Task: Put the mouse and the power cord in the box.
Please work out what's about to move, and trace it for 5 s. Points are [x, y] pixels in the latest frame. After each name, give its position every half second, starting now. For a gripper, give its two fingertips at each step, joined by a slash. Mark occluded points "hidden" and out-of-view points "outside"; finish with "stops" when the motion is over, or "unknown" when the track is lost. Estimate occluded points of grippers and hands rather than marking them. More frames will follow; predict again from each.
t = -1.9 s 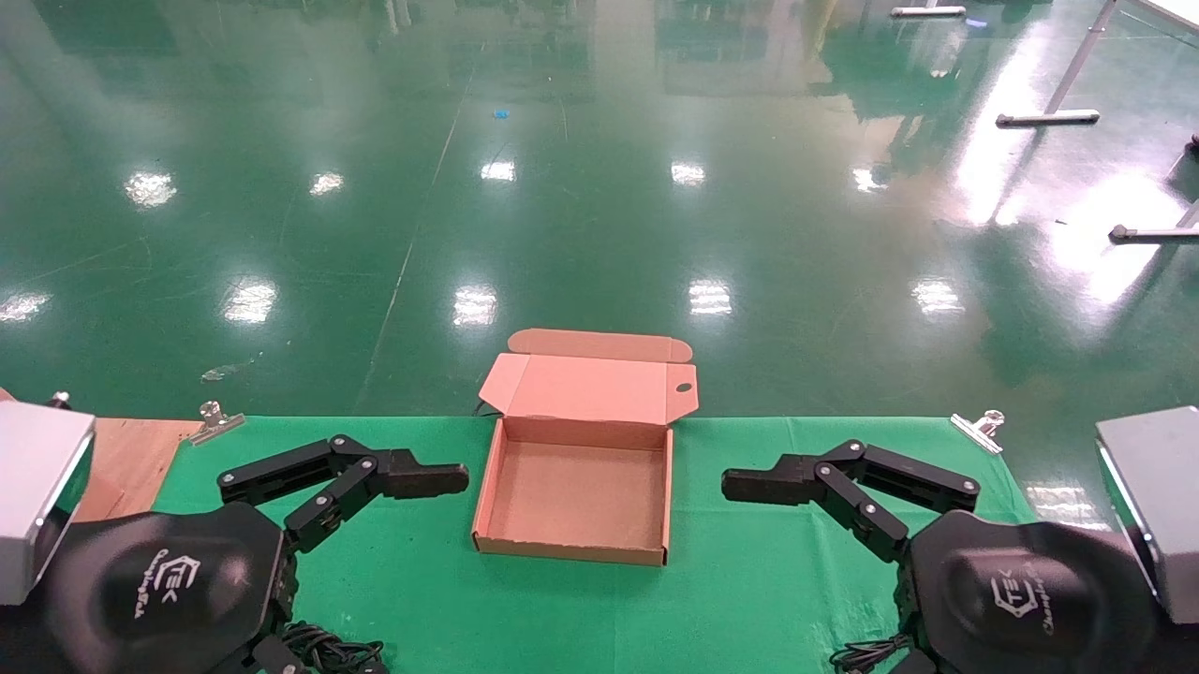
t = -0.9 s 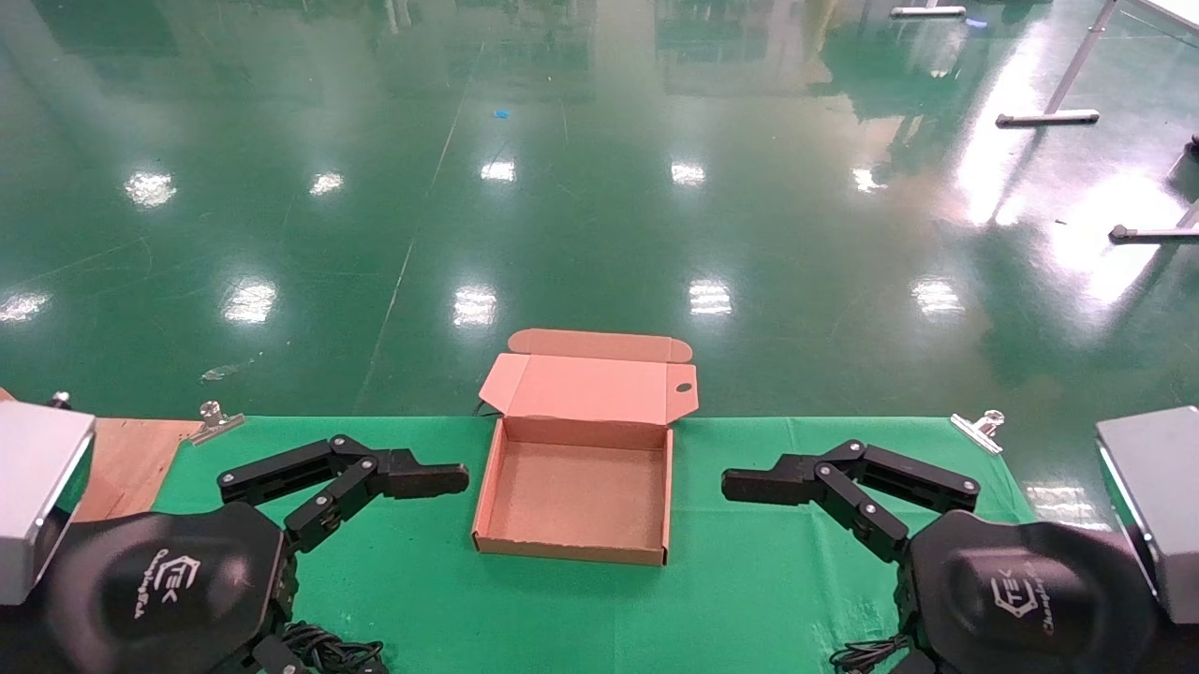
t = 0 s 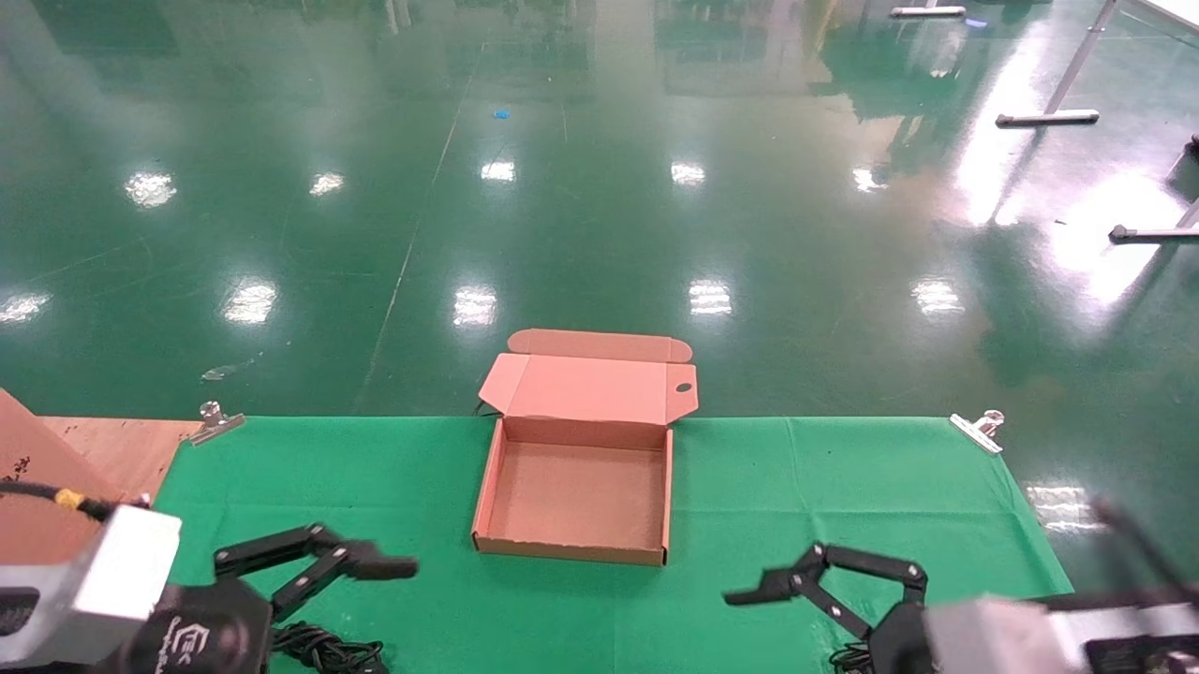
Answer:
black wired mouse: hidden hidden hidden hidden hidden hidden hidden hidden [870, 547] [711, 368] [723, 373]
bundled black power cord: [311, 646] [311, 646] [311, 646] [311, 646] [311, 646] [308, 648] [303, 653] [307, 629] [350, 498] [457, 324] [511, 306]
robot's left gripper: outside/[401, 599] outside/[313, 615] outside/[340, 606] outside/[327, 607] outside/[318, 611] outside/[311, 634] outside/[303, 656] [293, 657]/[299, 640] [345, 501]/[351, 486] [445, 337]/[448, 321] [525, 303]/[525, 288]
robot's right gripper: outside/[747, 640] outside/[879, 618] outside/[881, 599] outside/[864, 601] outside/[869, 605] outside/[876, 616] [899, 665]/[882, 635] [890, 638]/[885, 630] [823, 471]/[821, 466] [676, 314]/[675, 309] [662, 294]/[661, 288]

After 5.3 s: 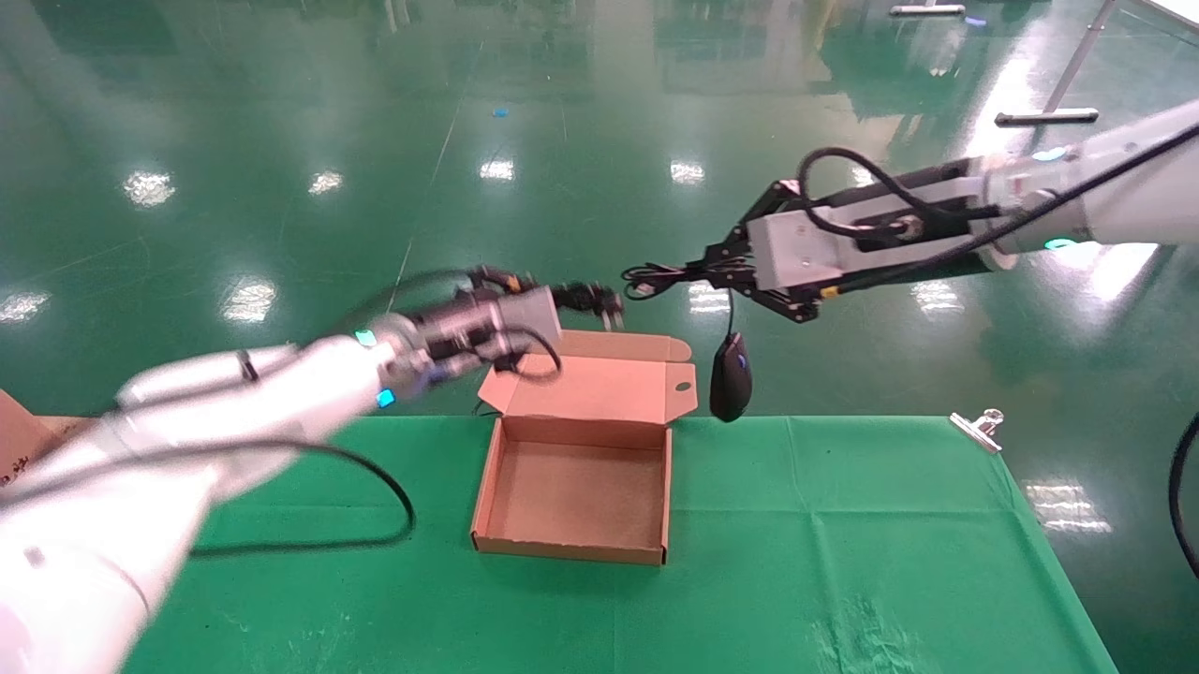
black wired mouse: [731, 376] [755, 416] [757, 424] [692, 430] [611, 453] [557, 499] [564, 500] [571, 499] stops
bundled black power cord: [543, 296] [585, 457] stops
robot's left gripper: [555, 341]/[555, 328] [583, 451]/[585, 439] [579, 454]/[581, 439] [560, 424]/[561, 393] [411, 406]/[395, 345] [317, 443]/[292, 372] [315, 454]/[291, 384] [316, 453]/[292, 384] [353, 460]/[325, 389] [416, 475]/[384, 397] [459, 504]/[430, 411]
robot's right gripper: [697, 303]/[696, 298] [733, 342]/[732, 337] [735, 355]/[734, 350] [682, 358]/[681, 353] [586, 388]/[584, 383] [543, 439]/[542, 435] [575, 443]/[574, 439] [576, 446]/[573, 433] [570, 482]/[569, 442] [571, 519]/[586, 444] [603, 542]/[629, 445]

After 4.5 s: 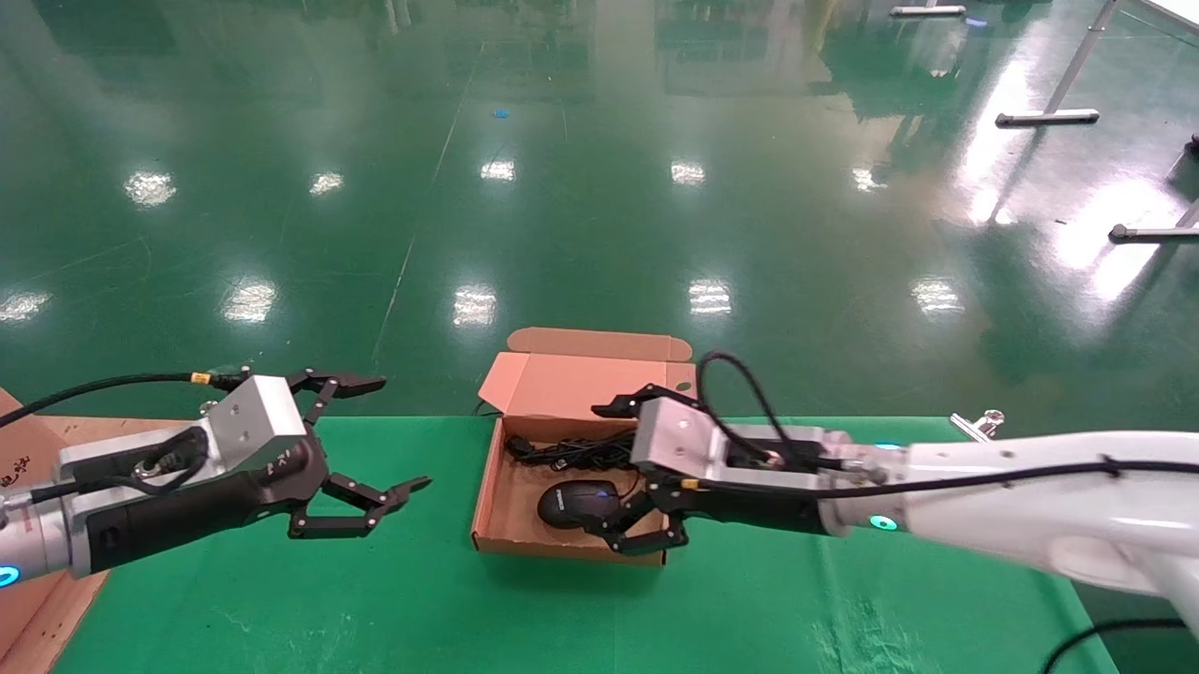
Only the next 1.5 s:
robot's left gripper: [416, 475]/[384, 397] [459, 504]/[430, 411] [466, 584]/[452, 453] outside/[445, 510]
robot's right gripper: [571, 519]/[586, 444] [603, 542]/[629, 445] [678, 618]/[694, 482] outside/[744, 546]

